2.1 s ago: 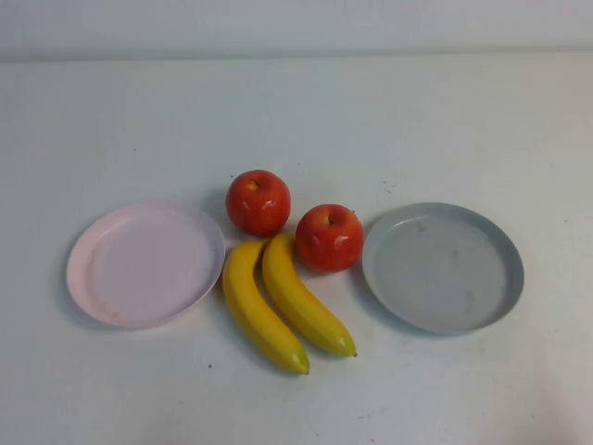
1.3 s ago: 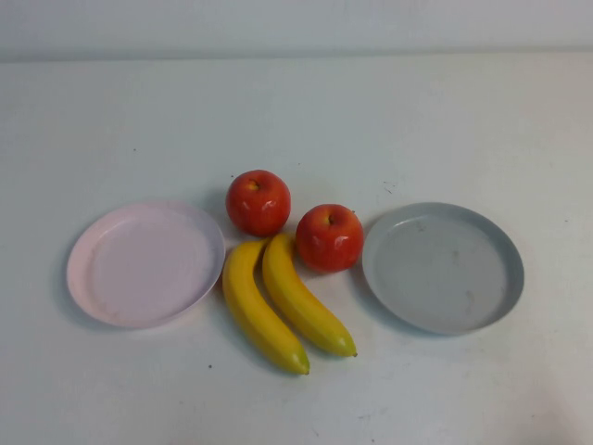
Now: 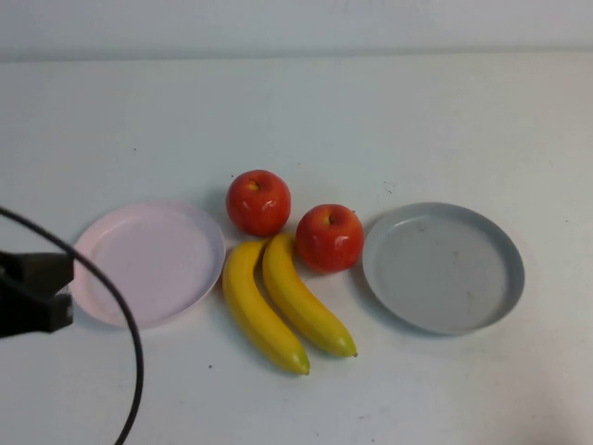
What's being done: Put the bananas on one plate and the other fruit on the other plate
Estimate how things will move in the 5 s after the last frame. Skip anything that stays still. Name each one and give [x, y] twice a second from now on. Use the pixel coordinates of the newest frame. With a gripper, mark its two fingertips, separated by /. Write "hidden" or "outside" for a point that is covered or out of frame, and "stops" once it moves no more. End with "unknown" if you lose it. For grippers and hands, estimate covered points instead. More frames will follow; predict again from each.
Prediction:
red apple: [258, 203] [258, 203] [258, 203] [258, 203] [258, 203] [259, 203] [260, 205] [262, 190] [190, 178] [92, 262] [107, 257]
robot's left gripper: [64, 269]/[64, 269] [222, 152]/[230, 159] [231, 141]/[278, 164] [253, 158]/[299, 172] [231, 181]/[278, 193] [243, 171]/[288, 186] [247, 179]/[288, 194] [252, 159]/[289, 176] [177, 143]/[219, 167] [77, 232]/[126, 245] [103, 225]/[149, 234]

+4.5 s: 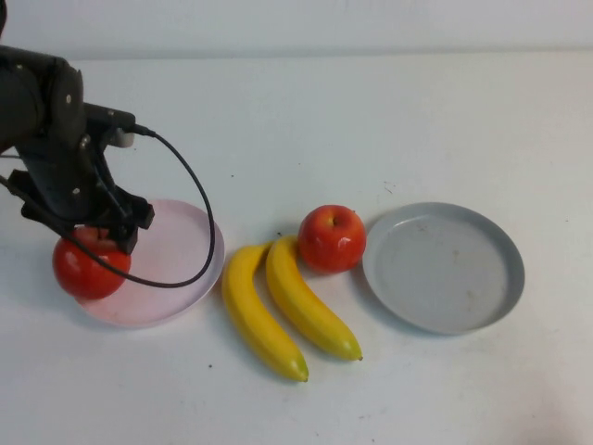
red apple: [92, 262] [107, 257] [122, 251] [133, 224] [140, 211] [162, 210] stops
red apple: [332, 239] [332, 239] [332, 239] [332, 239] [332, 239] [332, 239] [332, 236] [333, 234] [334, 233] [298, 219] [153, 261]
robot's left gripper: [77, 232]/[126, 245] [103, 225]/[149, 234] [110, 223]/[163, 236] [111, 167]/[168, 181] [227, 165]/[280, 193] [257, 172]/[303, 203] [318, 197]/[356, 234] [322, 204]/[354, 247] [326, 206]/[353, 243] [274, 196]/[317, 222] [124, 242]/[173, 253]

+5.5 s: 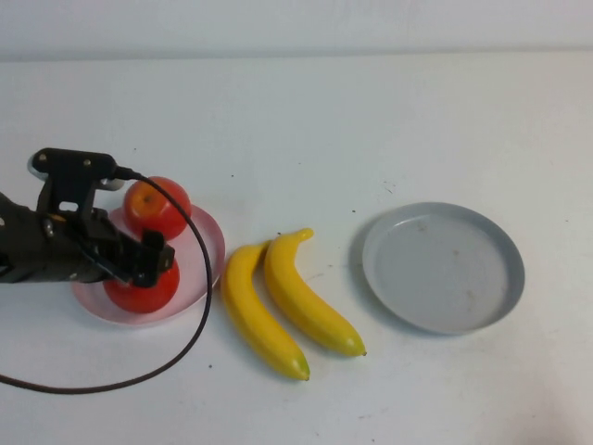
robot's left gripper: [114, 249]/[169, 259] [90, 207]/[134, 216] [28, 249]/[29, 250] outside outside outside stops
robot's right gripper: outside outside outside outside outside outside outside outside outside [591, 335]/[591, 335] [432, 320]/[432, 320]

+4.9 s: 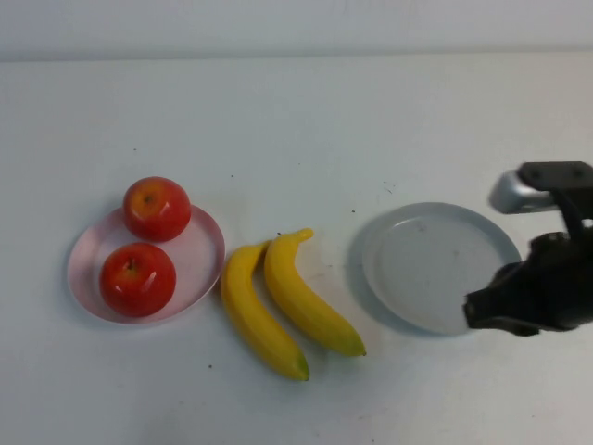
red apple: [138, 280] [138, 280] [138, 280] [138, 280] [138, 280] [138, 280] [138, 280] [138, 280] [128, 279] [122, 278] [118, 278]
yellow banana: [306, 298] [306, 298] [309, 296] [376, 258] [432, 232] [446, 252] [451, 261] stops
yellow banana: [257, 315] [257, 315] [257, 315] [257, 315] [257, 315] [257, 315] [257, 315] [257, 315] [300, 260] [362, 254] [414, 261]
pink plate: [146, 263] [146, 263] [146, 263] [146, 263] [146, 263] [146, 263] [146, 263] [146, 263] [135, 263] stops
robot's right gripper: [474, 320]/[474, 320] [302, 298]/[330, 278] [285, 297]/[316, 274] [295, 296]/[318, 280] [438, 236]/[467, 228] [427, 250]/[468, 241] [311, 269]/[355, 243] [225, 326]/[261, 295] [253, 292]/[277, 277] [382, 257]/[412, 248] [383, 246]/[418, 235]

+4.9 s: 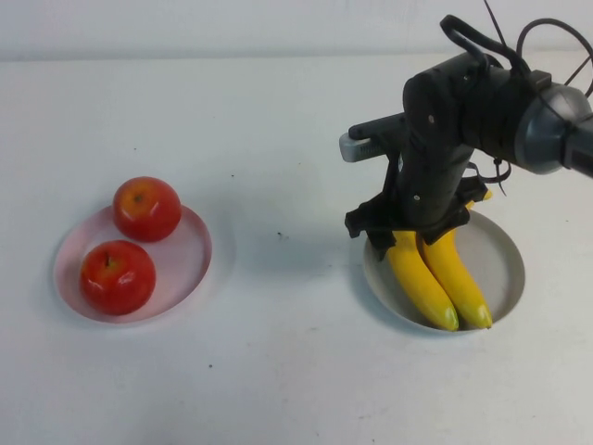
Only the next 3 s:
robot's right gripper: [381, 252]/[422, 240] [479, 258]/[480, 258] outside outside outside outside outside

